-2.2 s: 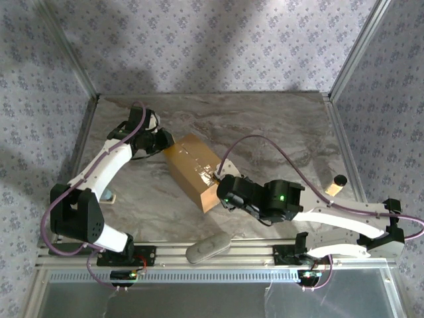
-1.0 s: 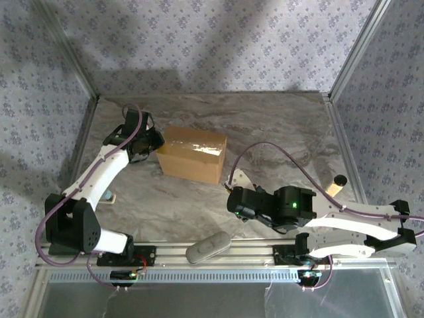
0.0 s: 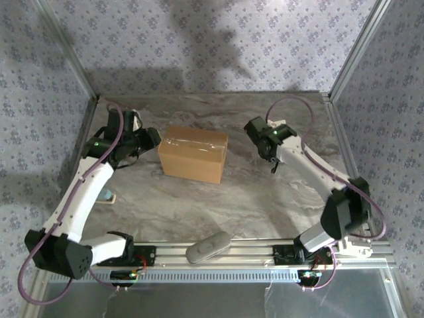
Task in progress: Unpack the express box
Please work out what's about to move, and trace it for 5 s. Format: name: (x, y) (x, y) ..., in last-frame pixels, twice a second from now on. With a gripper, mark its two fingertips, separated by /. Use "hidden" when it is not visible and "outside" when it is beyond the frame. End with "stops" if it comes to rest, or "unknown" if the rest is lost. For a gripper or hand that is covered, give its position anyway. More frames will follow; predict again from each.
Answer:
robot's left gripper: (148, 142)/(157, 138) (144, 143)/(153, 138) (147, 148)/(156, 143) (157, 161)/(164, 157) (168, 158)/(175, 153) (170, 153)/(177, 148) (170, 151)/(177, 146) (170, 149)/(177, 144) (172, 149)/(179, 144) (173, 152)/(182, 146) (174, 154)/(182, 148)
robot's right gripper: (284, 152)/(289, 151) (290, 145)/(294, 144) (282, 147)/(292, 145) (248, 115)/(262, 116) (209, 117)/(221, 119) (210, 136)/(221, 137) (208, 139)/(220, 139) (205, 146)/(217, 145) (202, 159)/(215, 159) (196, 150)/(211, 146) (196, 155)/(211, 148)

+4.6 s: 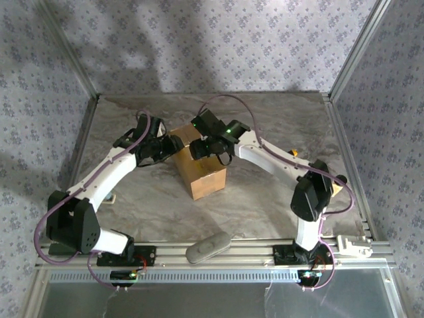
robot's left gripper: (173, 153)/(181, 147) (174, 154)/(182, 148) (174, 154)/(182, 149) (172, 156)/(180, 151) (173, 153)/(181, 148) (173, 152)/(181, 148) (173, 149)/(183, 144) (180, 146)/(194, 144) (186, 143)/(200, 142) (186, 144)/(199, 144) (188, 146)/(201, 147)
robot's right gripper: (196, 152)/(210, 147) (197, 155)/(211, 147) (202, 152)/(216, 145) (214, 138)/(229, 134) (224, 136)/(238, 135) (222, 144)/(228, 145) (225, 147)/(226, 148) (224, 154)/(225, 154) stops

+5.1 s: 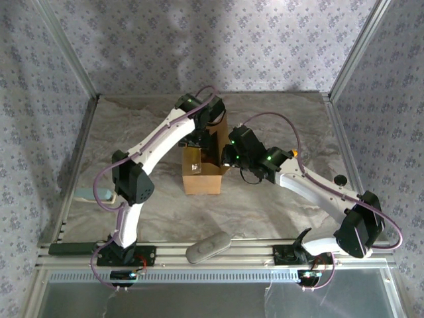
brown cardboard box: (203, 156) (205, 156) (203, 156) (201, 154) (200, 150) (198, 145) (198, 144) (199, 146) (202, 153) (205, 153) (208, 151)
orange-brown plush toy: (203, 164) (203, 163) (203, 164) (202, 163) (200, 160) (199, 156) (199, 156) (199, 157) (203, 164) (208, 163) (209, 161)
robot's left gripper: (186, 146)/(199, 147) (177, 139)/(191, 139) (159, 145)/(173, 144) (160, 160)/(172, 157) (165, 173)/(176, 169) (152, 160)/(164, 154) (152, 124)/(164, 120) (159, 129)/(171, 126) (158, 154)/(169, 150) (159, 155)/(172, 150) (161, 153)/(175, 149)
robot's right gripper: (225, 154)/(226, 155) (226, 154)/(227, 155) (229, 154)/(230, 154) (227, 148)/(227, 148) (222, 134)/(228, 135) (230, 126)/(244, 128) (228, 156)/(245, 159) (217, 156)/(235, 160) (217, 142)/(234, 146) (218, 139)/(236, 140) (221, 139)/(239, 140)

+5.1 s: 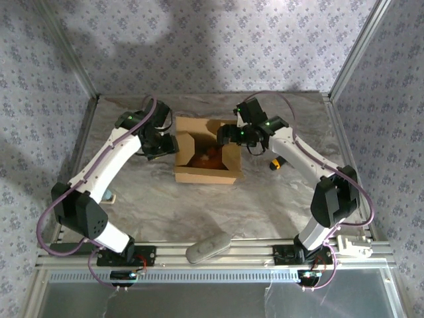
brown cardboard box: (208, 151) (203, 150) stops
robot's left gripper: (160, 155)/(174, 151) (153, 160)/(167, 155) (160, 146)/(174, 142) (177, 140)/(193, 140) (171, 142)/(186, 143) (158, 136)/(174, 137) (137, 152)/(153, 149) (139, 157)/(154, 154) (140, 158)/(155, 154) (150, 145)/(167, 140) (158, 153)/(175, 149)
robot's right gripper: (220, 138)/(238, 140) (217, 133)/(236, 136) (219, 133)/(238, 135) (219, 143)/(239, 143) (220, 149)/(240, 149) (223, 152)/(243, 152) (223, 152)/(244, 153) (215, 145)/(237, 143) (212, 152)/(233, 145) stops

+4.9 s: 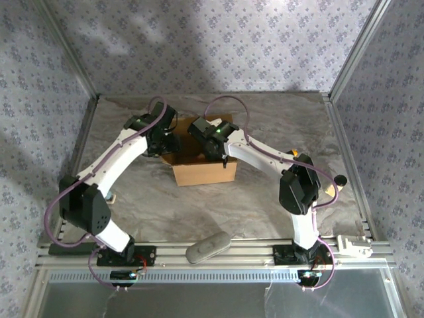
brown cardboard box: (201, 150) (199, 151) (199, 151) (198, 150) (195, 147) (194, 145) (194, 145) (193, 146) (191, 149) stops
orange-brown plush toy: (207, 160) (205, 160) (205, 158) (204, 156) (201, 153) (201, 152) (201, 152) (200, 153) (197, 157) (194, 153) (191, 148)
robot's left gripper: (159, 151)/(176, 148) (152, 158)/(169, 155) (150, 159)/(167, 156) (149, 159)/(165, 156) (148, 149)/(164, 147) (150, 138)/(167, 135) (136, 137)/(154, 131) (122, 151)/(140, 143) (121, 153)/(139, 144) (120, 153)/(138, 145) (121, 156)/(138, 148)
robot's right gripper: (215, 152)/(236, 145) (216, 150)/(237, 143) (220, 142)/(243, 136) (244, 147)/(267, 147) (243, 150)/(265, 153) (242, 133)/(265, 136) (204, 122)/(223, 120) (190, 146)/(201, 143) (188, 162)/(207, 158) (191, 159)/(201, 158) (196, 155)/(197, 155)

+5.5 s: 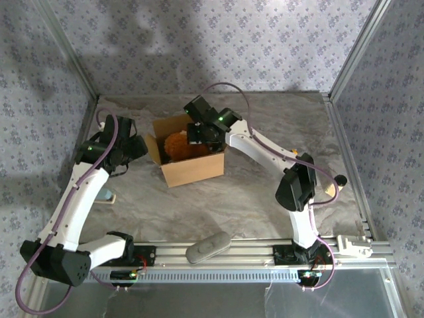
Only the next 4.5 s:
orange-brown plush toy: (187, 144) (192, 131) (197, 122) (218, 136) (248, 178) (240, 192) (236, 192) stops
robot's left gripper: (122, 155)/(139, 147) (122, 155)/(140, 147) (122, 155)/(140, 147) (123, 155)/(141, 147) (122, 159)/(139, 149) (120, 173)/(137, 163) (121, 174)/(138, 164) (108, 170)/(133, 158) (97, 163)/(123, 154) (104, 161)/(128, 154)
robot's right gripper: (195, 137)/(196, 137) (201, 122)/(201, 122) (206, 112)/(206, 112) (229, 126)/(229, 126) (260, 175)/(260, 175) (246, 184)/(247, 184) (236, 179)/(245, 180) (250, 159)/(276, 162) (280, 157)/(305, 160) (284, 151)/(308, 153)

